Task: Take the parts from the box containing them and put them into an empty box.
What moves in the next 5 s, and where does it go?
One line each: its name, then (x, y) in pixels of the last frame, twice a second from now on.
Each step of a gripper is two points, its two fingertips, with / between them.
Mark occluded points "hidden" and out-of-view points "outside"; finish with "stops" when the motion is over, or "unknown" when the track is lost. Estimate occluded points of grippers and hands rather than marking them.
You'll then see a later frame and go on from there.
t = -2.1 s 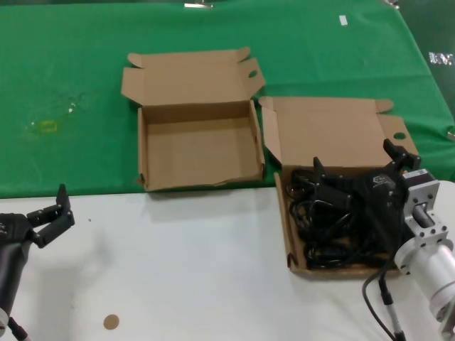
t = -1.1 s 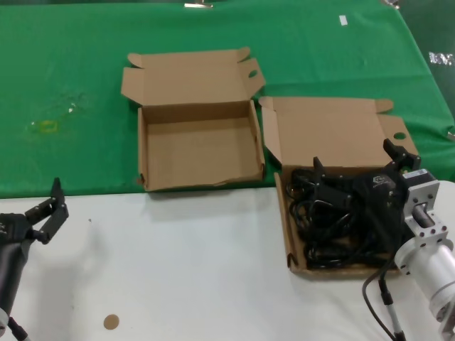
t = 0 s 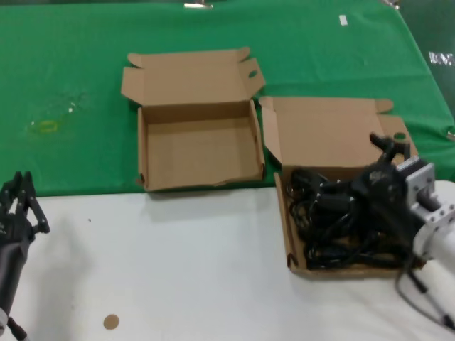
black bundled power cord: (340, 212) (340, 212) (340, 212) (340, 212) (340, 212) (340, 212) (342, 205) (341, 195) (317, 175) (263, 145) (223, 125)
robot's right gripper: (314, 172)/(373, 137) (333, 181)/(368, 119) (367, 216)/(365, 143) (379, 242)/(363, 172) (369, 238)/(355, 176) (362, 224)/(352, 179) (353, 211)/(349, 192) (357, 202)/(354, 191) (339, 179)/(336, 168) (279, 151)/(277, 139) (233, 130)/(230, 118)

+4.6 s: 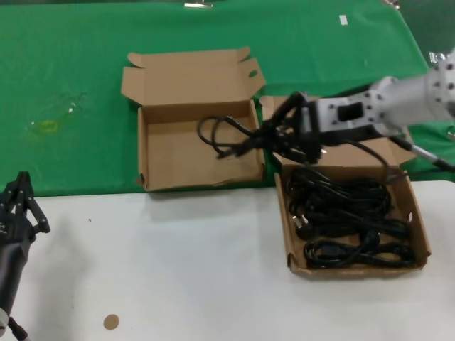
black bundled power cord: (248, 137) (214, 120) (193, 119) (188, 122) (185, 126) (187, 126) (191, 136) (192, 141) stops
robot's left gripper: (24, 176)/(30, 176) (24, 176)/(30, 176) (24, 176)/(30, 176) (24, 176)/(30, 176) (24, 176)/(30, 176) (24, 176)/(30, 176) (24, 176)/(30, 176) (24, 176)/(30, 176) (24, 177)/(31, 176) (14, 178)/(40, 177) (0, 182)/(51, 179)
robot's right gripper: (263, 145)/(261, 133) (225, 126)/(223, 115) (204, 124)/(201, 113) (198, 127)/(195, 117) (195, 131)/(192, 120) (194, 129)/(191, 119) (199, 133)/(193, 113) (200, 127)/(191, 90) (201, 137)/(191, 78) (192, 150)/(200, 85) (201, 154)/(231, 96)

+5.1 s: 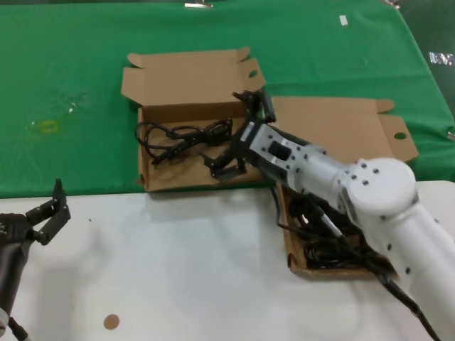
robot's left gripper: outside/(53, 180) outside/(63, 184) stops
robot's right gripper: (203, 154)/(236, 97) (236, 156)/(286, 112) (284, 159)/(346, 132) (318, 162)/(386, 145) stops

